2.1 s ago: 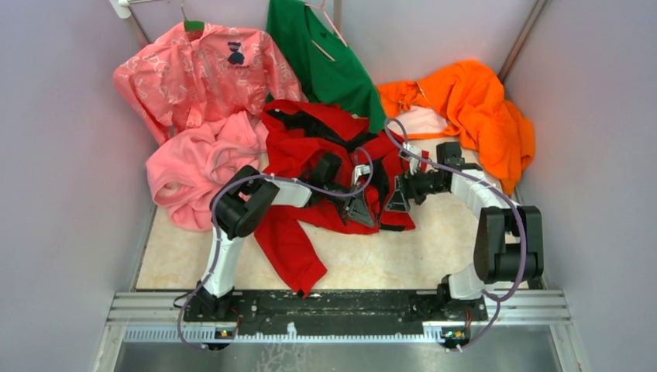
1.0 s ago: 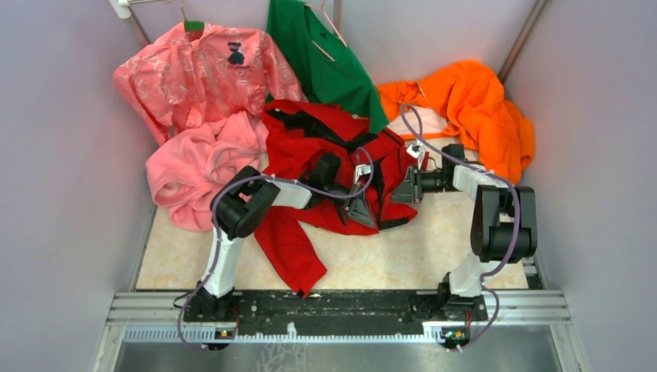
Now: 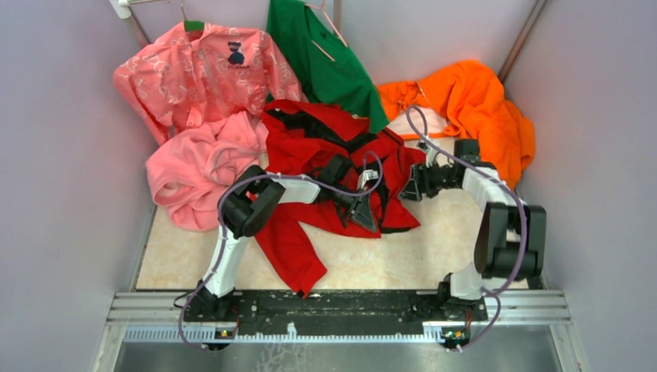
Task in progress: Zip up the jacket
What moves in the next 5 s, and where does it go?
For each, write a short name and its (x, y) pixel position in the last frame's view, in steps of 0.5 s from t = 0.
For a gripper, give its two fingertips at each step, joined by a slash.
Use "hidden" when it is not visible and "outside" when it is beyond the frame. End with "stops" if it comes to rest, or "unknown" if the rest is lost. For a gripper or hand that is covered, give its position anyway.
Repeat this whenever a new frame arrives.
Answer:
robot's right gripper: (398, 196)/(408, 191) (390, 243)/(386, 223) (383, 249)/(380, 237) (377, 248)/(374, 238) (379, 245)/(377, 236) (378, 246)/(377, 235) (371, 243)/(370, 232) (366, 235)/(367, 234) (372, 253)/(378, 256) (369, 236)/(375, 237) (368, 233)/(370, 233)

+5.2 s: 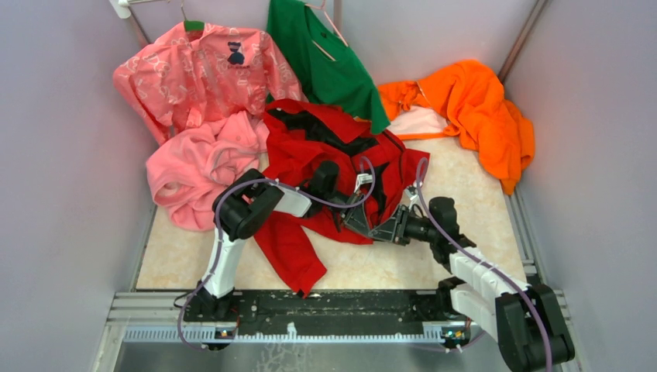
robot's left gripper: (372, 237)/(372, 237) (371, 238)/(371, 238) (371, 239)/(371, 239) (371, 239)/(371, 239) (370, 240)/(370, 240) (372, 238)/(372, 238) (371, 238)/(371, 238) (373, 237)/(373, 237) (371, 254)/(371, 254) (356, 275)/(356, 275) (347, 254)/(354, 262)
robot's right gripper: (369, 233)/(371, 234) (370, 235)/(372, 237) (371, 237)/(372, 238) (372, 237)/(372, 237) (373, 235)/(373, 235) (373, 235)/(373, 235) (375, 229)/(375, 229) (376, 220)/(376, 220) (378, 213)/(378, 213) (378, 174)/(378, 174) (385, 226)/(381, 197)

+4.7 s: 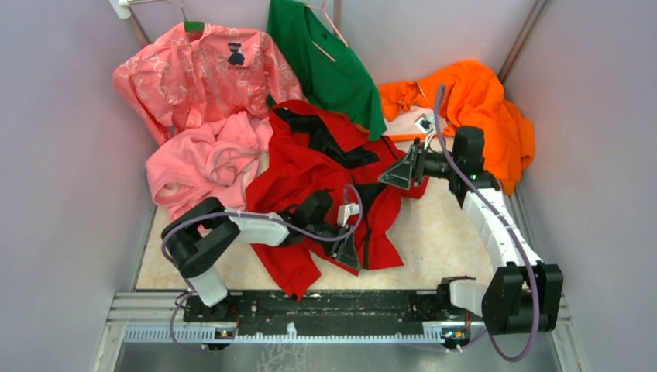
robot's left gripper: (357, 267)/(360, 268) (333, 245)/(341, 257) (339, 278)/(347, 276) (358, 282)/(364, 268) (369, 272)/(371, 259) (358, 260)/(360, 250) (352, 251)/(356, 245) (356, 249)/(356, 249) (353, 254)/(353, 254) (339, 260)/(339, 260) (334, 260)/(334, 260)
robot's right gripper: (378, 178)/(382, 172) (391, 246)/(377, 221) (381, 240)/(365, 221) (384, 251)/(364, 233) (369, 233)/(369, 232) (368, 232)/(368, 232) (372, 240)/(372, 239) (375, 255)/(373, 247) (376, 257)/(375, 234) (367, 254)/(366, 244) (354, 252)/(353, 247)

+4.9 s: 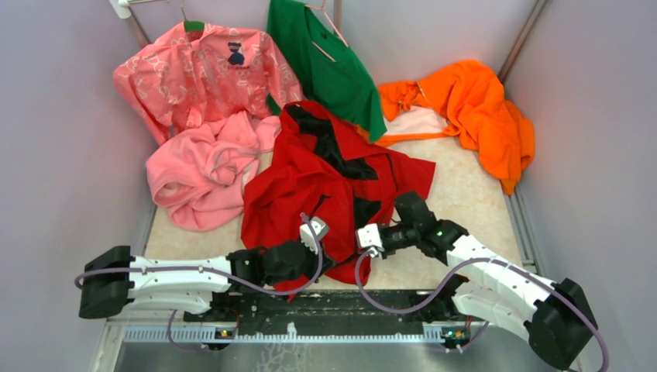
red jacket with black zipper: (323, 197) (323, 197) (323, 197) (323, 197) (323, 197) (323, 197) (322, 197) (320, 200) (323, 194) (327, 188) (330, 182)
robot's left gripper: (334, 260)/(334, 260) (334, 258)/(334, 258) (336, 257)/(336, 257) (336, 254)/(336, 254) (349, 248)/(349, 248) (353, 238)/(353, 238) (335, 254)/(335, 254) (329, 270)/(329, 270) (318, 251)/(318, 251) (314, 183)/(314, 183) (315, 260)/(315, 260)
robot's right gripper: (357, 251)/(356, 246) (352, 257)/(349, 250) (350, 259)/(347, 251) (353, 250)/(353, 248) (366, 245)/(366, 235) (364, 231)/(368, 228) (363, 186)/(381, 177) (322, 183)/(334, 166) (321, 155)/(321, 155) (372, 96)/(375, 93) (387, 190)/(396, 177)

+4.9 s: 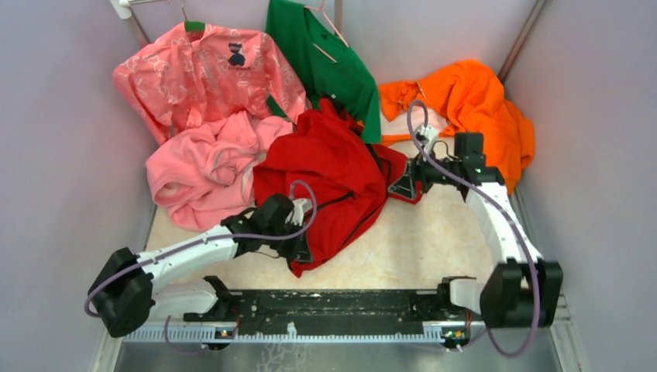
robot's left gripper: (312, 260)/(312, 260) (319, 252)/(319, 252) (326, 254)/(326, 254) (326, 252)/(326, 252) (327, 250)/(327, 250) (327, 249)/(327, 249) (327, 249)/(327, 249) (321, 247)/(321, 247) (312, 249)/(312, 249) (303, 262)/(303, 262) (285, 270)/(295, 270)
robot's right gripper: (387, 188)/(398, 178) (358, 247)/(358, 242) (347, 244)/(350, 243) (347, 251)/(349, 246) (342, 256)/(344, 249) (340, 251)/(341, 250) (339, 255)/(339, 253) (340, 244)/(340, 244) (365, 230)/(365, 230) (389, 201)/(389, 201) (385, 178)/(385, 178)

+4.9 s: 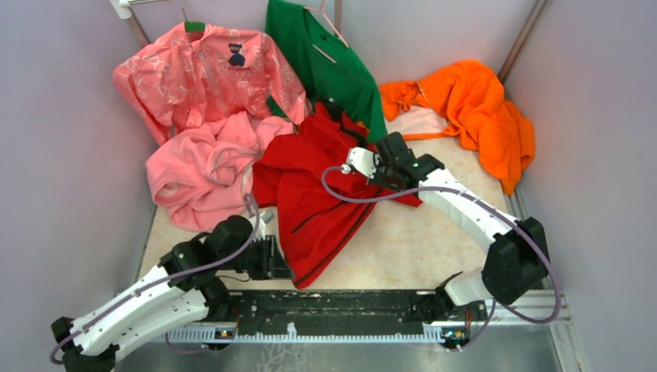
red jacket with black zipper: (324, 189) (328, 204) stops
robot's left gripper: (289, 276)/(295, 275) (313, 233)/(326, 242) (354, 235)/(370, 253) (354, 222)/(376, 237) (351, 220)/(371, 229) (357, 219)/(377, 230) (369, 221)/(369, 221) (373, 223)/(373, 223) stops
robot's right gripper: (390, 178)/(390, 178) (366, 204)/(366, 204) (383, 203)/(383, 202) (382, 210)/(394, 196) (381, 207)/(390, 204) (374, 202)/(374, 202) (374, 202)/(374, 202) (392, 198)/(399, 183) (381, 214)/(387, 200) (376, 212)/(381, 199) (377, 220)/(382, 204)

